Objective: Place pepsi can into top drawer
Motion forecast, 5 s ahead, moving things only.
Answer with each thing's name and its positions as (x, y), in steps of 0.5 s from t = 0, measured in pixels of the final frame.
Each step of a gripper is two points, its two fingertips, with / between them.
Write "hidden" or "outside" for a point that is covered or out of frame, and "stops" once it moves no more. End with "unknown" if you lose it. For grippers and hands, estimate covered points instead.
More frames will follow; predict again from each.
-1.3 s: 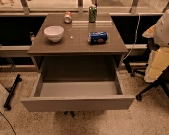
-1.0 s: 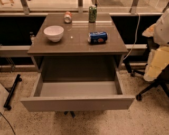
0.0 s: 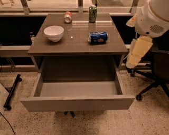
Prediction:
blue Pepsi can: (98, 37) (98, 37) (98, 37) (98, 37) (98, 37) (98, 37) (98, 37) (98, 37) (98, 39) (99, 41) (100, 38)
robot gripper with yellow fingers: (129, 66)/(127, 24) (122, 60)/(119, 22) (115, 58)/(114, 21) (106, 55)/(105, 21) (99, 52)/(100, 22) (98, 50)/(99, 23) (97, 49)/(98, 25) (95, 49)/(96, 26) (97, 49)/(97, 31) (99, 47)/(100, 35) (101, 44)/(101, 32)

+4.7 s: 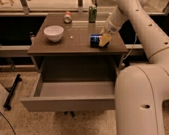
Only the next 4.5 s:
blue Pepsi can: (100, 40) (100, 37) (95, 40) (88, 47) (81, 55) (79, 58) (74, 62) (73, 68) (73, 76) (76, 82)
robot gripper with yellow fingers: (101, 46)/(101, 34) (101, 43)/(101, 30) (97, 47)/(97, 34) (89, 55)/(91, 41) (82, 63)/(84, 49) (79, 66)/(82, 52) (75, 70)/(78, 56) (73, 75)/(76, 63) (73, 82)/(76, 71) (76, 88)/(78, 77)

